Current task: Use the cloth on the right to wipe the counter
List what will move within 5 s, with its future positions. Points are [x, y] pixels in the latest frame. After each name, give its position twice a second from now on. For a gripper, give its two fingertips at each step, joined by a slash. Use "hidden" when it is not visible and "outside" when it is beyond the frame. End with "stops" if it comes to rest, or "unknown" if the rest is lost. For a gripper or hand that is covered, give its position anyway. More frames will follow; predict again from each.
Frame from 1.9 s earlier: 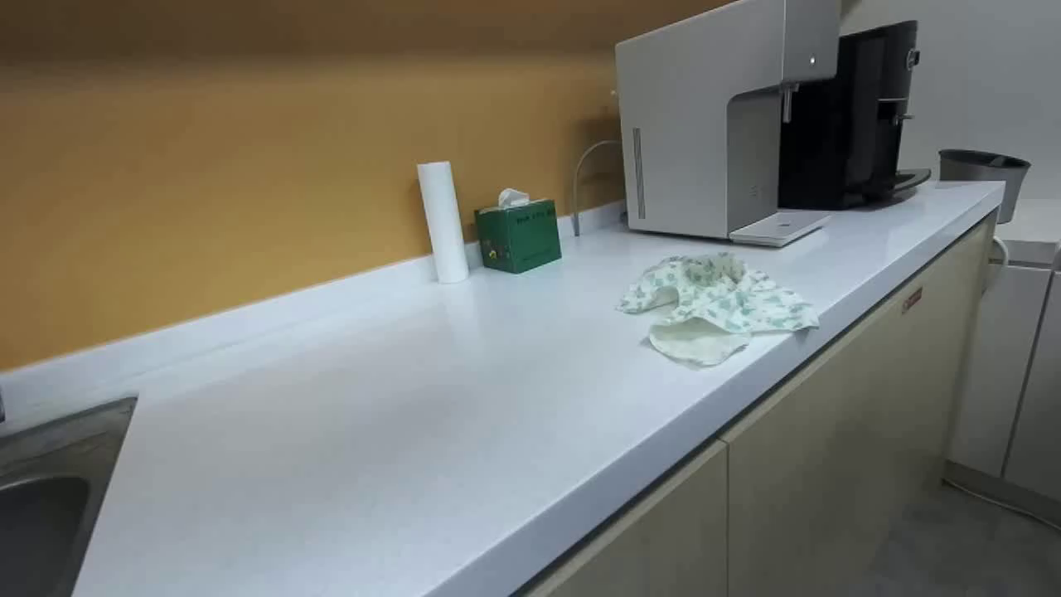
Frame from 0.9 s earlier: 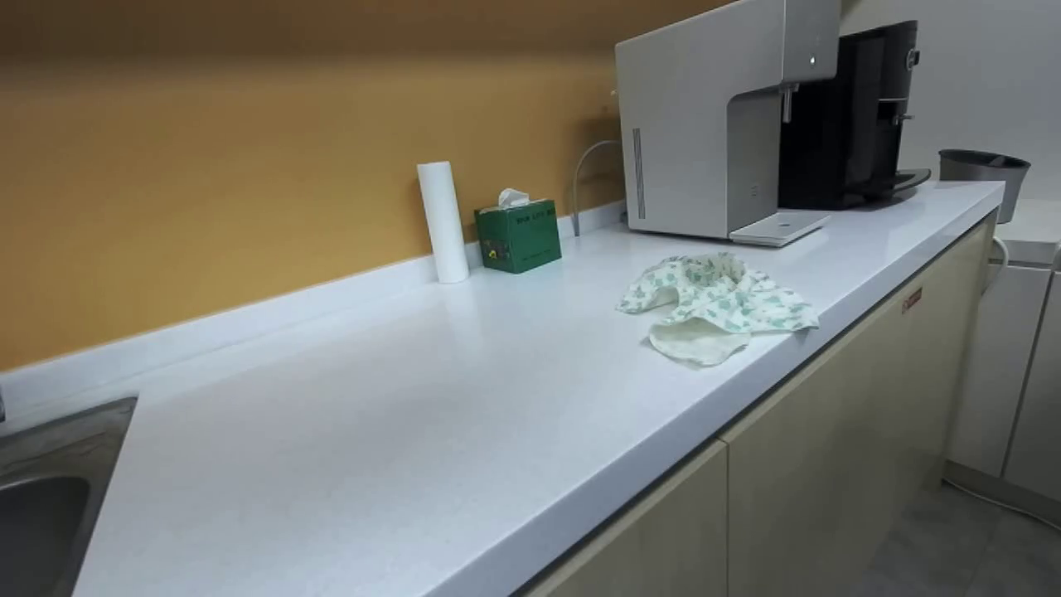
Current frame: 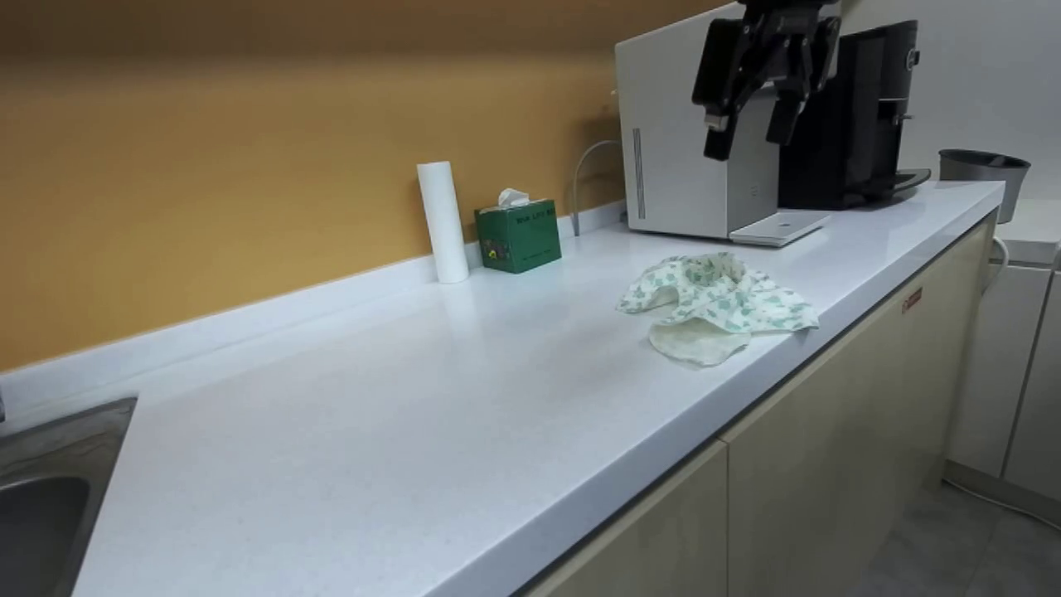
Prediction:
white cloth with green pattern: [716, 305] [716, 305] [716, 305] [716, 306] [716, 307] [712, 304] [673, 308] [653, 281] [679, 282] [708, 286] [738, 290]
gripper: [773, 140]/[718, 156] [783, 161]/[734, 182] [799, 249]/[759, 278] [753, 278]/[714, 305] [746, 305]/[716, 328] [731, 313]/[720, 321] [660, 325]/[658, 327] [620, 296]/[617, 297] [654, 274]/[652, 275] [710, 269]/[707, 270] [749, 294]/[746, 295]

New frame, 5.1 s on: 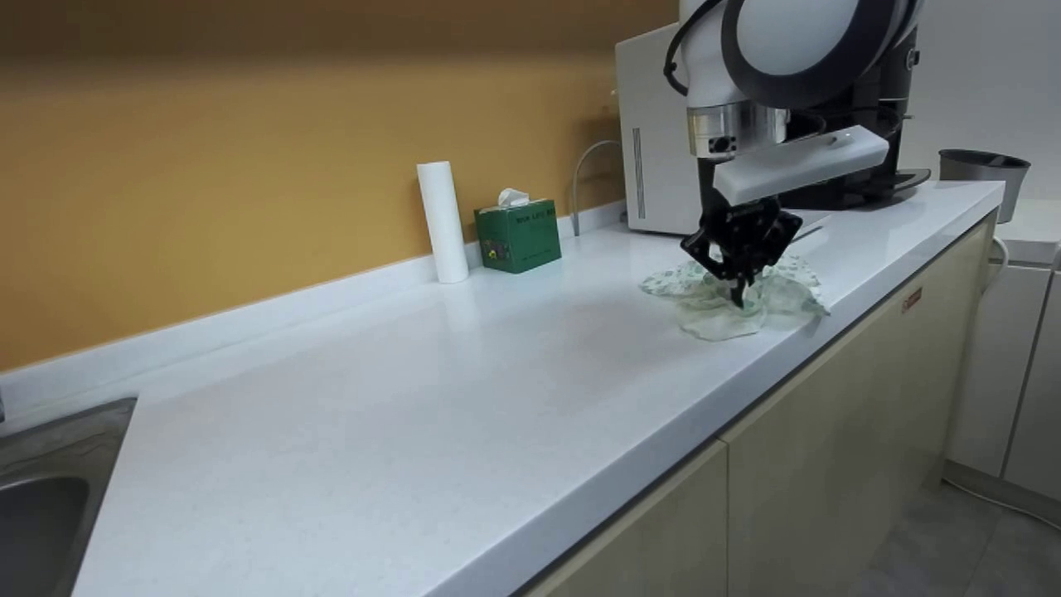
white cloth with green pattern: [734, 294] [704, 328] [676, 323] [681, 296] [690, 270] [730, 260] [769, 267] [780, 290] [754, 327] [716, 337] [707, 319]
gripper: [745, 299]/[742, 300] [665, 334]/[661, 335] [613, 339]/[609, 340] [585, 308]/[582, 309] [636, 265]/[633, 266] [681, 242]/[678, 243] [744, 253]/[741, 254] [773, 291]/[770, 292] [700, 342]/[696, 343] [645, 350]/[641, 351] [635, 318]/[632, 319]

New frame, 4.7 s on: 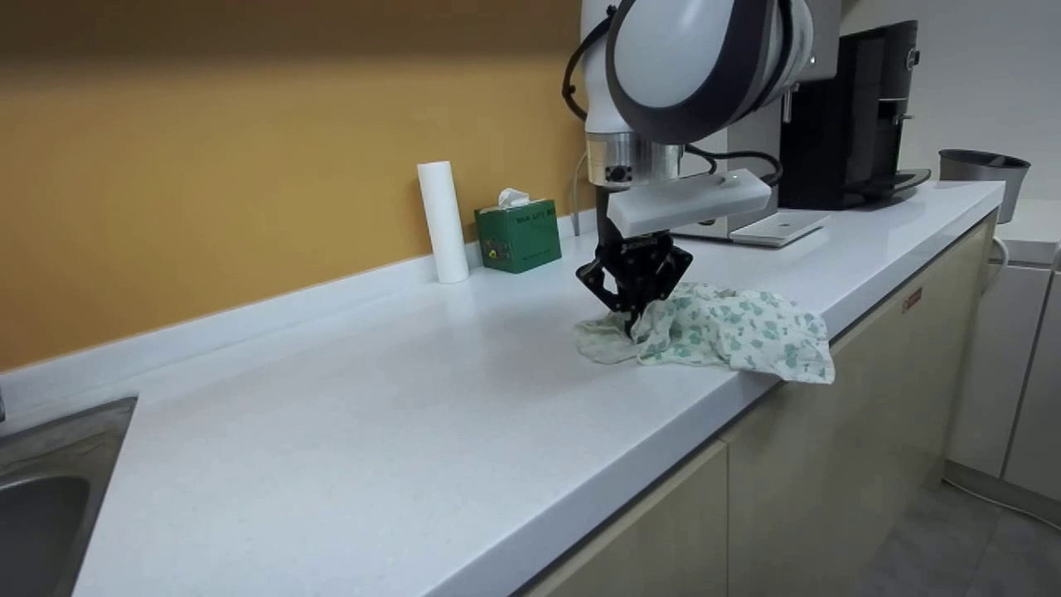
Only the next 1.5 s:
white cloth with green pattern: [711, 330] [703, 310] [707, 303] [710, 298]
gripper: [638, 333]/[634, 334] [629, 314]/[626, 315] [644, 304]/[641, 305] [656, 272]/[621, 277]

